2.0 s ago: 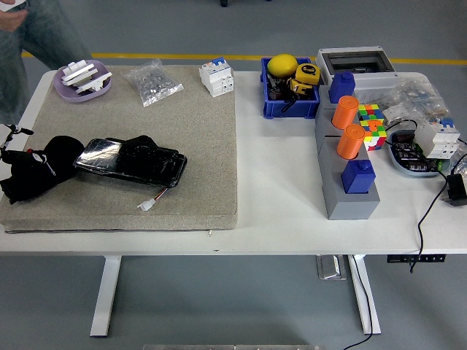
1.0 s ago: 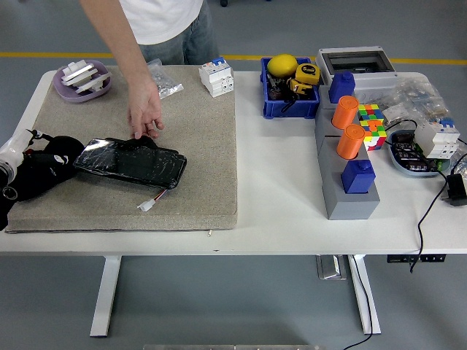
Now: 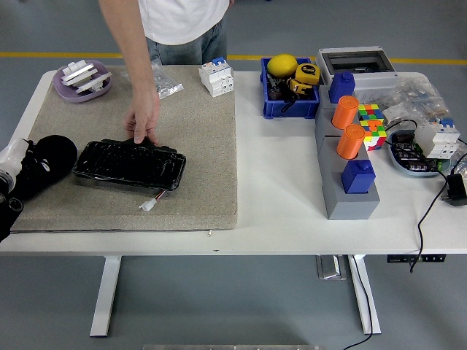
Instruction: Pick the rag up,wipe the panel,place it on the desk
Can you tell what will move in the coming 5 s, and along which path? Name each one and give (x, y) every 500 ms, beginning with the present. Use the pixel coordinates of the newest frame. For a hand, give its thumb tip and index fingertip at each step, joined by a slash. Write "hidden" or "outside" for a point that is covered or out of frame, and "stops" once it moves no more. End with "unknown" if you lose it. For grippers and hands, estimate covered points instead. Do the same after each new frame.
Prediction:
black cloth rag: (40, 167) (44, 145) (60, 148) (83, 152) (120, 158) (146, 166) (162, 169) (142, 165) (107, 158) (79, 157) (66, 154)
white and black robot hand: (52, 168)/(39, 149) (56, 147)/(43, 123) (72, 149)/(60, 125) (96, 155)/(85, 131) (131, 162)/(121, 137) (160, 172)/(153, 146) (176, 175)/(170, 149) (156, 171)/(149, 145) (122, 163)/(110, 139) (94, 160)/(81, 137) (78, 157)/(64, 133)
human hand on the right: (229, 2)/(231, 5) (230, 9)/(228, 15) (231, 7)/(230, 12) (233, 6)/(231, 12) (233, 7)/(232, 13) (235, 7)/(233, 12) (234, 7)/(233, 12) (232, 7)/(230, 12) (242, 10)/(244, 15) (77, 58)/(73, 61) (121, 22)/(119, 34)

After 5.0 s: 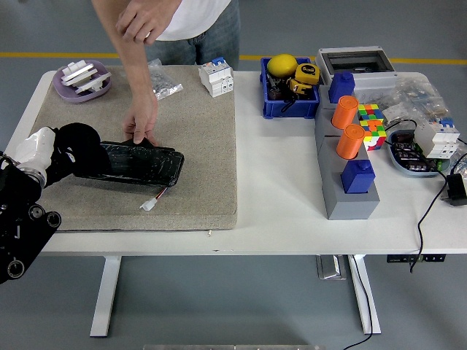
black cloth rag: (66, 154) (64, 152) (83, 153) (116, 156) (139, 161) (143, 162) (120, 157) (91, 154) (74, 151) (98, 153) (139, 160)
white and black robot hand: (78, 157)/(64, 133) (75, 155)/(61, 131) (95, 156)/(84, 132) (129, 162)/(121, 136) (153, 170)/(147, 141) (157, 170)/(151, 142) (133, 164)/(124, 137) (104, 160)/(94, 134) (84, 155)/(73, 131) (107, 157)/(98, 132) (153, 168)/(147, 139)
human hand on the right: (121, 22)/(119, 34) (213, 12)/(222, 14) (243, 3)/(247, 9) (242, 6)/(245, 12) (243, 8)/(246, 15) (241, 9)/(245, 16) (240, 9)/(244, 17) (237, 12)/(240, 16) stops

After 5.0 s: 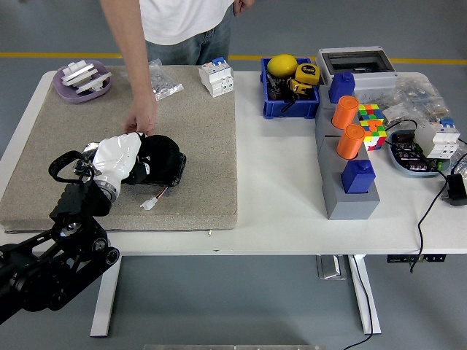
black cloth rag: (139, 160) (142, 161) (127, 158) (101, 154) (77, 151) (47, 149) (36, 153) (36, 162) stops
white and black robot hand: (153, 168)/(147, 139) (156, 169)/(151, 141) (139, 165)/(133, 138) (112, 160)/(103, 134) (89, 155)/(79, 129) (60, 154)/(47, 128) (50, 155)/(35, 129) (55, 159)/(36, 131) (53, 153)/(32, 121) (66, 132)/(43, 106) (89, 116)/(68, 98)
human hand on the left: (140, 141)/(153, 144) (140, 141)/(153, 143) (139, 142)/(155, 144) (138, 142)/(156, 145) (139, 142)/(158, 145) (139, 120)/(156, 125) (139, 52)/(153, 64) outside outside outside outside
human hand on the right: (236, 12)/(239, 15) (234, 13)/(237, 15) (232, 13)/(236, 14) (230, 15)/(234, 16) (224, 25)/(230, 22) (213, 30)/(219, 28) (206, 36)/(212, 34) outside outside outside outside

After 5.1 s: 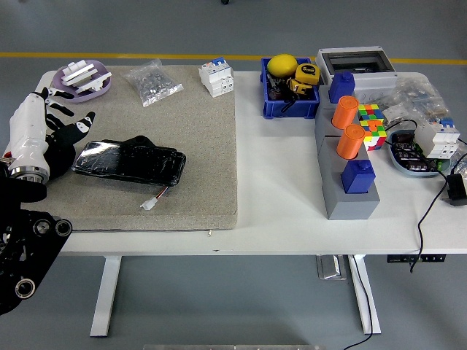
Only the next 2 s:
white and black robot hand: (93, 113)/(73, 97) (104, 101)/(93, 88) (108, 101)/(101, 95) (99, 94)/(95, 89) (92, 87)/(88, 82)

